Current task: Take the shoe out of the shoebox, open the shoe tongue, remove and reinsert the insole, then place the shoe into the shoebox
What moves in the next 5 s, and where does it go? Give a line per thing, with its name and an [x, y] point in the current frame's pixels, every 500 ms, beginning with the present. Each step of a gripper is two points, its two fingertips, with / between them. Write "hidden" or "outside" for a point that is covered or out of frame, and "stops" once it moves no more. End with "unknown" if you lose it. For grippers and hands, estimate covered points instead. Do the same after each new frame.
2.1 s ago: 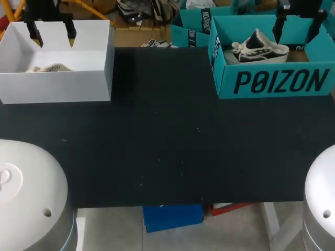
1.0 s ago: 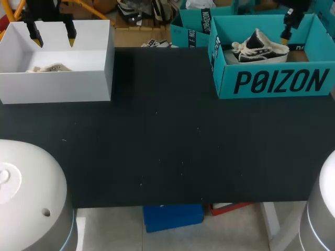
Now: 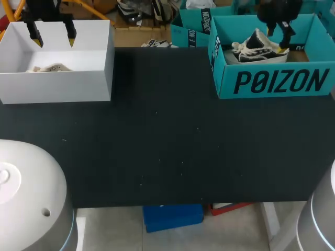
black and white canvas sneaker: [256, 52] [256, 52] [256, 52] [256, 52] [256, 52] [257, 49] [258, 41] [259, 28] [255, 20] [237, 26] [200, 51]
robot's right gripper: [278, 53]/[270, 37] [276, 55]/[270, 44] [273, 56]/[269, 47] [269, 58]/[265, 50] [265, 65]/[262, 60] [264, 56]/[264, 56] [266, 49]/[266, 48] [265, 31]/[265, 31] [266, 23]/[266, 23] [247, 31]/[247, 31] [197, 58]/[197, 58]

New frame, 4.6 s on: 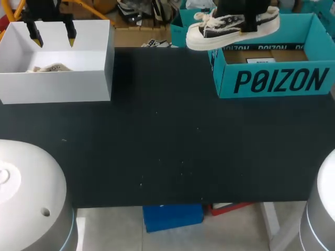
black and white canvas sneaker: [233, 27] [192, 57] [160, 88] [149, 114] [148, 125] stops
robot's right gripper: [239, 35]/[239, 34] [189, 65]/[189, 64] [162, 98]/[162, 97] [154, 127]/[154, 126] [153, 137]/[153, 135] [159, 138]/[157, 118] [172, 127]/[169, 102] [183, 124]/[181, 99] [185, 124]/[183, 99] [185, 125]/[183, 100] [183, 130]/[182, 105]

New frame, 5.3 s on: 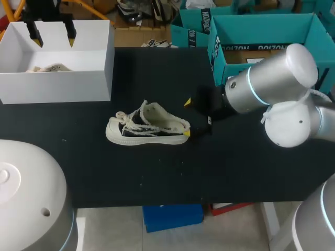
robot's left gripper: [43, 45]/[70, 45] [43, 45]/[70, 45] [43, 45]/[70, 45] [43, 45]/[70, 45] [43, 45]/[70, 45] [43, 45]/[70, 45] [43, 45]/[70, 45] [43, 45]/[70, 45] [43, 45]/[70, 45] [43, 45]/[70, 45] [51, 47]/[80, 48]
robot's right gripper: [184, 133]/[185, 109] [181, 136]/[184, 114] [178, 138]/[180, 116] [176, 140]/[177, 119] [175, 138]/[176, 118] [170, 141]/[172, 121] [169, 143]/[171, 123] stops

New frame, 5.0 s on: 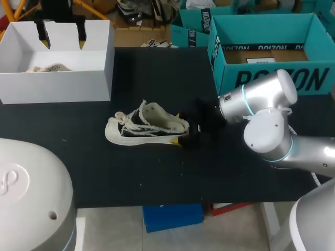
robot's left gripper: [51, 47]/[80, 48] [74, 61]/[103, 61] [78, 64]/[108, 66] [84, 61]/[114, 61] [101, 83]/[131, 86] [116, 99]/[144, 106] [119, 108]/[146, 115] [123, 115]/[144, 120] [135, 117]/[137, 117] [133, 111]/[134, 112] [128, 109]/[128, 109]

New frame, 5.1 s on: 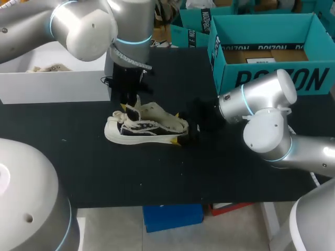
robot's left gripper: [127, 109]/[127, 109] [122, 113]/[123, 113] [115, 114]/[124, 116] [116, 94]/[140, 102] [138, 94]/[145, 102] [144, 100]/[144, 100] [147, 98]/[147, 98] [152, 106]/[152, 106] [151, 111]/[151, 111] [151, 114]/[151, 114] [152, 125]/[152, 125]

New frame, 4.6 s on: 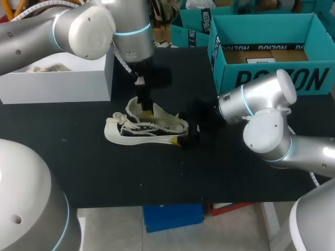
robot's left gripper: [151, 116]/[151, 116] [153, 127]/[153, 127] [155, 134]/[155, 134] [155, 138]/[155, 138] [155, 139]/[155, 141] [152, 134]/[152, 143] [147, 133]/[147, 142] [145, 131]/[145, 140] [144, 128]/[145, 136] [146, 136]/[146, 136] [149, 138]/[149, 139]

